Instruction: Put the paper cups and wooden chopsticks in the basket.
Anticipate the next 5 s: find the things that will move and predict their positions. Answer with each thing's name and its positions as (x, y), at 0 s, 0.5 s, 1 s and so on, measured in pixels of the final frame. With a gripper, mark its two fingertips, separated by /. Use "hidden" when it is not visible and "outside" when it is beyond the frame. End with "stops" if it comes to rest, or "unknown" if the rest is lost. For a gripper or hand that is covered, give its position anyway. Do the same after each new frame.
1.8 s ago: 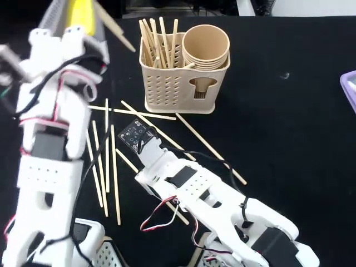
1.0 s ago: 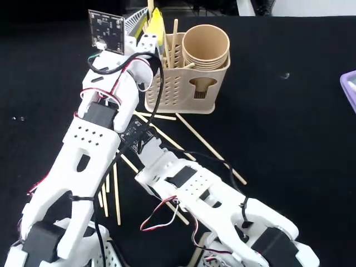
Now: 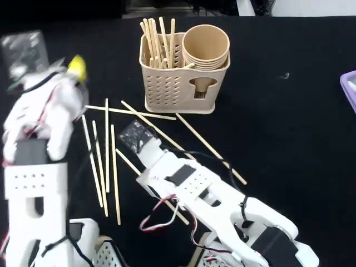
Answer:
wooden chopstick: (92, 161) (92, 161) (92, 161) (92, 161) (91, 161) (88, 162) (86, 159) (75, 134) (51, 76) (90, 38) (122, 21)
wooden chopstick: (100, 169) (100, 169) (100, 169) (100, 169) (98, 169) (93, 170) (90, 168) (80, 144) (59, 87) (96, 47) (126, 27)
left gripper: (63, 58)/(78, 56) (71, 95)/(86, 92) (78, 132)/(94, 129) (82, 146)/(99, 144) (84, 146)/(97, 143) (84, 145)/(90, 144) (81, 142)/(88, 140) (70, 119)/(78, 118) (46, 70)/(55, 68) (81, 27)/(94, 25) (110, 8)/(123, 7)
right gripper: (149, 185)/(159, 174) (146, 186)/(155, 174) (143, 187)/(152, 175) stops

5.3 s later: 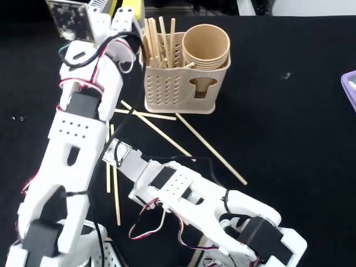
wooden chopstick: (139, 12) (146, 18) (150, 30) (152, 34) (151, 40) (154, 65) (155, 75) stops
wooden chopstick: (141, 18) (149, 24) (152, 35) (154, 39) (154, 45) (159, 68) (161, 78) stops
wooden chopstick: (108, 145) (108, 145) (108, 145) (108, 145) (108, 145) (108, 145) (108, 145) (108, 145) (108, 145) (108, 145) (98, 147)
wooden chopstick: (116, 175) (116, 175) (116, 175) (116, 175) (116, 175) (116, 175) (116, 175) (116, 175) (116, 175) (116, 175) (105, 178)
wooden chopstick: (152, 186) (152, 186) (152, 186) (152, 186) (152, 186) (152, 186) (152, 186) (152, 186) (152, 186) (152, 189) (170, 159)
left gripper: (125, 0)/(137, 0) (137, 0)/(148, 0) (142, 0)/(152, 0) (142, 0)/(153, 0) (137, 0)/(150, 0) (123, 0)/(139, 0) (78, 64)/(95, 63) (58, 121)/(75, 119) (67, 144)/(84, 142) stops
right gripper: (142, 189)/(151, 177) (142, 189)/(151, 177) (142, 189)/(151, 177) (144, 191)/(152, 179) (144, 191)/(152, 179) (144, 191)/(152, 179) (144, 187)/(153, 175) (143, 186)/(153, 174) (141, 188)/(151, 176) (147, 188)/(152, 183) (167, 161)/(171, 156)

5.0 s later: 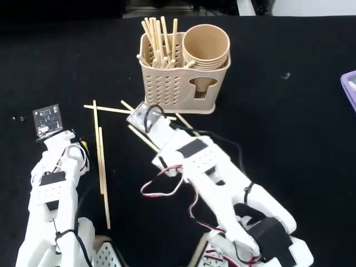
wooden chopstick: (170, 159) (169, 160) (168, 160) (166, 160) (165, 159) (165, 159) (165, 159) (165, 159) (168, 158) (168, 125) (163, 72)
wooden chopstick: (159, 131) (159, 131) (158, 132) (153, 139) (149, 146) (149, 146) (149, 146) (149, 146) (152, 145) (156, 112) (160, 59)
right gripper: (167, 161)/(171, 156) (164, 162)/(172, 150) (162, 163)/(173, 146) (164, 164)/(175, 148) (165, 165)/(176, 150) (160, 163)/(171, 147) (155, 162)/(166, 146) (154, 159)/(162, 149) (160, 157)/(165, 150) (160, 127)/(167, 121) (155, 77)/(165, 73)

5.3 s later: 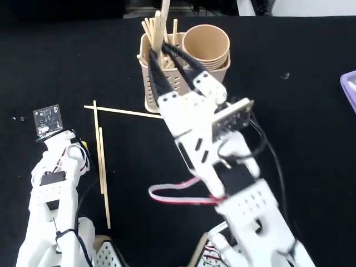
wooden chopstick: (160, 40) (156, 24) (157, 49) (155, 62) stops
wooden chopstick: (162, 27) (156, 13) (168, 41) (173, 58) stops
wooden chopstick: (211, 149) (211, 149) (211, 149) (211, 149) (211, 150) (211, 153) (210, 156) (199, 120) (187, 85) (172, 52) (160, 28)
right gripper: (152, 48)/(164, 45) (148, 22)/(159, 18) (158, 18)/(178, 11) (173, 74)/(198, 65) (190, 136)/(210, 127) (201, 149)/(214, 143) (213, 162)/(217, 159) (200, 128)/(206, 124) (185, 91)/(193, 87) (168, 48)/(175, 44) (156, 25)/(164, 20)

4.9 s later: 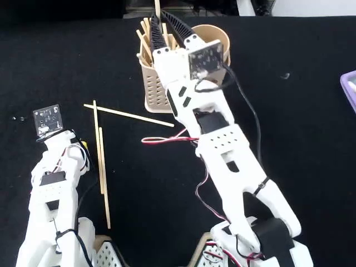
wooden chopstick: (98, 147) (98, 147) (98, 147) (98, 147) (98, 147) (98, 147) (93, 143) (86, 139) (76, 113) (77, 89) (90, 107)
wooden chopstick: (105, 178) (105, 178) (105, 178) (105, 178) (105, 178) (105, 178) (96, 175) (86, 170) (76, 147) (65, 106) (68, 83)
wooden chopstick: (160, 25) (159, 41) (158, 57) (157, 63) stops
left gripper: (68, 145)/(85, 143) (69, 146)/(86, 144) (69, 147)/(87, 145) (76, 145)/(94, 143) (86, 142)/(106, 140) (86, 145)/(109, 141) (84, 143)/(101, 140) (82, 139)/(91, 138) (73, 114)/(82, 114) (57, 72)/(68, 71) (58, 48)/(67, 47)
right gripper: (154, 14)/(161, 10) (165, 66)/(176, 60) (176, 117)/(191, 110) (179, 143)/(196, 136) (177, 150)/(193, 143) stops

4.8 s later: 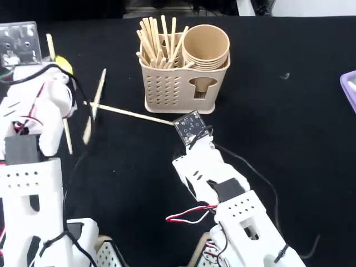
wooden chopstick: (95, 106) (84, 108) hidden hidden hidden (81, 108) (81, 108) (81, 108) (81, 108) (68, 96) (96, 63)
wooden chopstick: (60, 94) (79, 67) (120, 27) (160, 28) (158, 43) (155, 58) stops
left gripper: (50, 58)/(59, 56) (70, 34)/(80, 33) (111, 1)/(122, 1) (139, 9)/(152, 8) (106, 30)/(125, 28) (72, 51)/(97, 48) (71, 103)/(92, 102) (73, 117)/(91, 115) (77, 113)/(84, 113) (65, 103)/(73, 103) (92, 56)/(101, 56)

